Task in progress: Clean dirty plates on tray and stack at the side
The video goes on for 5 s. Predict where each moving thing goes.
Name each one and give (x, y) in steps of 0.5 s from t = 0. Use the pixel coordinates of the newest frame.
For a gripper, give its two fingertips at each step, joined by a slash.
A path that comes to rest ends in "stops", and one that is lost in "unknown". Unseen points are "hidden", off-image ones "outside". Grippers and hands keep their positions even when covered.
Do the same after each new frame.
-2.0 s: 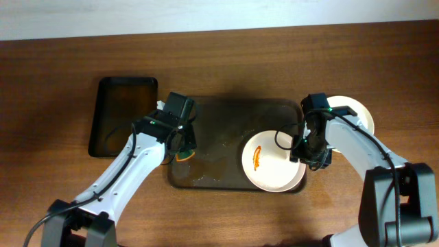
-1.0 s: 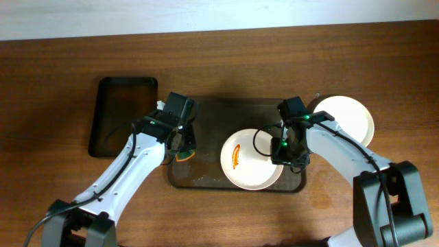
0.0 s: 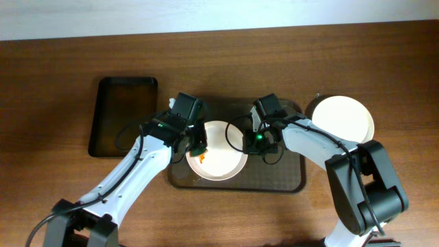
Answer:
white plate: (217, 151) (216, 151) (214, 152) (212, 152) (209, 154) (210, 156) (212, 158) (240, 139) (276, 113) (271, 117) (260, 125)
green and orange sponge: (198, 148) (196, 145) (190, 140) (198, 148) (189, 150) (196, 150) (191, 157) (187, 145) (203, 143) (204, 148) (212, 144)
robot's left gripper: (193, 136)/(193, 136) (213, 144)/(213, 144) (185, 139)/(185, 139) (207, 143)/(207, 143) (170, 143)/(170, 143) (204, 137)/(204, 137) (178, 153)/(178, 153) (183, 125)/(183, 125) (199, 138)/(199, 138) (200, 138)/(200, 138) (206, 140)/(206, 140)
robot's right gripper: (245, 149)/(245, 149) (244, 149)/(244, 149) (242, 149)/(243, 149) (242, 149)/(242, 149) (238, 151)/(238, 151) (239, 152)/(239, 152) (238, 152)/(238, 152) (262, 144)/(262, 144) (321, 100)/(322, 100) (315, 98)/(315, 98) (272, 141)/(272, 141)

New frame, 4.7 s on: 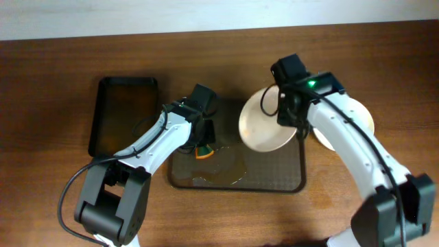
white plate: (269, 119) (253, 129) (241, 138) (240, 137) (239, 137) (238, 137) (241, 143) (284, 114) (297, 104) (252, 138) (234, 143)
green and orange sponge: (204, 150) (218, 140) (228, 130) (221, 114) (228, 133) (220, 135) (207, 143) (202, 151) (200, 155) (200, 155) (197, 132)
robot's left gripper: (200, 138)/(200, 138) (215, 135)/(215, 135) (229, 132)/(229, 132) (216, 120)/(216, 120) (222, 126)/(222, 126) (212, 125)/(212, 125) (195, 114)/(195, 114) (189, 151)/(189, 151) (191, 152)/(191, 152) (190, 152)/(190, 152) (193, 137)/(193, 137)
robot's right gripper: (299, 120)/(299, 120) (270, 145)/(270, 145) (268, 145)/(269, 145) (268, 144)/(268, 144) (268, 144)/(268, 144) (266, 144)/(266, 144) (269, 148)/(269, 148) (315, 112)/(315, 112) (323, 91)/(324, 91) (279, 127)/(280, 127) (259, 137)/(259, 137)

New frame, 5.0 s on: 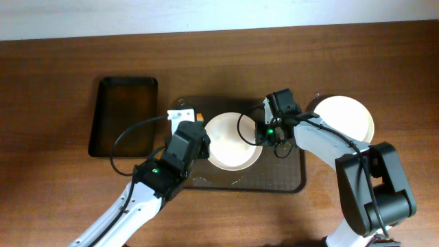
white plate: (233, 141) (232, 140) (232, 139) (232, 139) (231, 138) (262, 119) (281, 109) (300, 113) (328, 120) (343, 123) (343, 123)
green and orange sponge: (198, 128) (204, 134) (207, 127) (208, 134) (199, 129) (198, 141) (199, 150) (199, 150) (199, 150) (186, 145) (158, 134)
robot's left gripper: (194, 132)/(194, 132) (210, 133)/(210, 133) (204, 104)/(204, 104) (215, 133)/(215, 133) (200, 97)/(200, 97) (191, 146)/(191, 146) (192, 146)/(192, 146) (192, 146)/(192, 146) (192, 146)/(192, 146) (178, 127)/(178, 127) (127, 118)/(131, 115)
robot's right gripper: (259, 137)/(259, 137) (258, 137)/(258, 137) (258, 138)/(258, 138) (257, 138)/(258, 138) (256, 138)/(257, 138) (296, 121)/(296, 121) (308, 108)/(308, 108) (363, 116)/(364, 116) (353, 119)/(375, 141) (262, 139)/(290, 144) (248, 143)/(275, 147)

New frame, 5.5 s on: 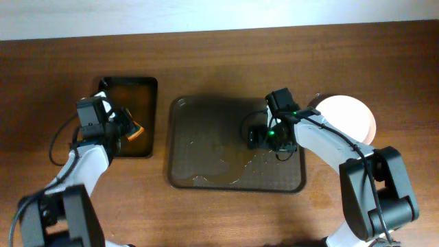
robot's left gripper: (124, 112)/(124, 112) (125, 98)/(127, 97) (112, 137)/(142, 127) (112, 138)/(143, 128) (112, 138)/(143, 128) (112, 138)/(143, 128) (112, 138)/(143, 128) (113, 143)/(144, 132) (140, 151)/(171, 164) (127, 158)/(160, 160) (119, 157)/(156, 160)
robot's right gripper: (248, 143)/(275, 146) (250, 148)/(279, 152) (292, 197)/(326, 198) (296, 206)/(330, 206) (308, 163)/(337, 165) (303, 148)/(333, 146) stops

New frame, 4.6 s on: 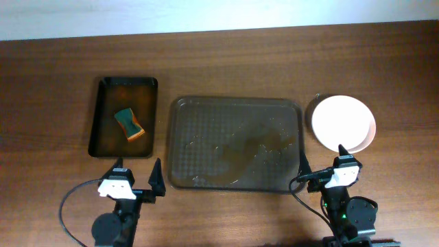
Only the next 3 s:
robot's left gripper: (123, 157)/(158, 159) (119, 157)/(156, 160) (110, 158)/(148, 158) stops

